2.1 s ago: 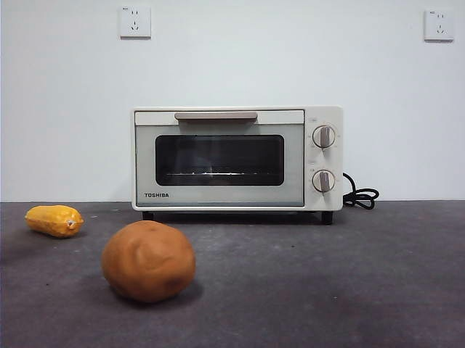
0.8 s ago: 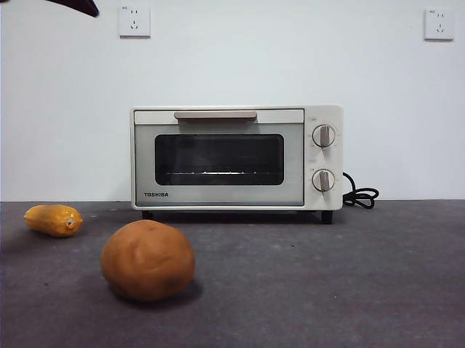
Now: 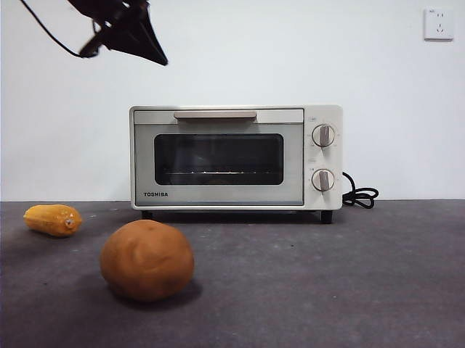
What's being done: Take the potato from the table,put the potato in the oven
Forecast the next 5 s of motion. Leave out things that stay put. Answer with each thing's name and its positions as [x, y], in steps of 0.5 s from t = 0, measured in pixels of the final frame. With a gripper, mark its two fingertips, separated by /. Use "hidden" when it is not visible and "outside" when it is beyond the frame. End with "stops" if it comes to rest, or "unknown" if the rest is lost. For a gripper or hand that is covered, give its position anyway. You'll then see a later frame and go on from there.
oven door with glass window: [219, 158] [219, 158] [219, 158] [219, 158] [219, 158] [218, 159] [217, 160] [215, 165] [214, 174] [213, 181] [213, 196]
left gripper: [164, 65]/[168, 62] [184, 98]/[188, 95] [193, 106]/[196, 104] [195, 112]/[198, 110] [192, 114]/[196, 111] [190, 118]/[194, 115] [190, 124]/[194, 122] [187, 138]/[191, 137] [179, 160]/[184, 159] [172, 181]/[177, 179] [168, 194]/[173, 193]

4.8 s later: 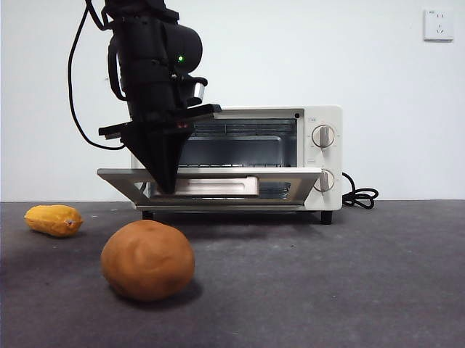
brown potato: [148, 261] [148, 261] [148, 261] [148, 261] [148, 261] [148, 261] [148, 261] [148, 261] [150, 261] [152, 236] [157, 120]
oven door with glass window: [213, 187] [212, 207] stops
left gripper: [168, 194]/[173, 193] [167, 195]/[172, 194] [180, 120]/[185, 118] outside outside outside outside outside outside outside outside
right gripper: outside outside outside outside outside [198, 16]/[272, 38] [134, 110]/[226, 156] [95, 218]/[193, 220] [98, 267]/[190, 255] [120, 252]/[192, 233] [125, 127]/[195, 121]

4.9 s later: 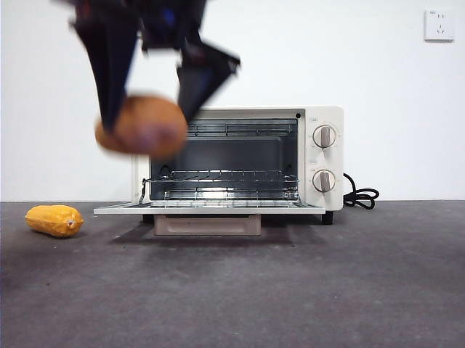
brown potato: [142, 126] [215, 94] [237, 92] [222, 118] [211, 145] [218, 151] [222, 157] [220, 160] stops
left gripper: outside outside outside outside outside outside outside outside outside [36, 128]/[44, 125] [50, 168]/[57, 165]
right gripper: [108, 133]/[183, 127] [192, 103]/[243, 97] [216, 100]/[258, 98] [201, 124]/[241, 127] [192, 152]/[230, 154] [199, 157]/[236, 159] [201, 161]/[245, 163] [201, 158]/[259, 160] [204, 89]/[271, 94] outside outside

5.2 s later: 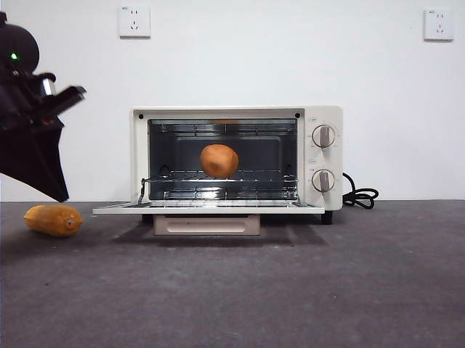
brown potato: [219, 162] [219, 162] [220, 161] [221, 160] [222, 154] [222, 151] [222, 153] [220, 158] stops
oven door with glass window: [212, 210] [212, 210] [213, 209] [215, 207] [217, 181] [219, 164] [219, 159] stops
left gripper: [62, 202]/[68, 199] [79, 223]/[84, 219] [94, 227]/[99, 224] [102, 229]/[106, 226] [110, 185]/[113, 182] [133, 144]/[135, 141] [131, 121]/[133, 119] [137, 99]/[139, 97] [132, 74]/[135, 71] [99, 26]/[102, 22] outside

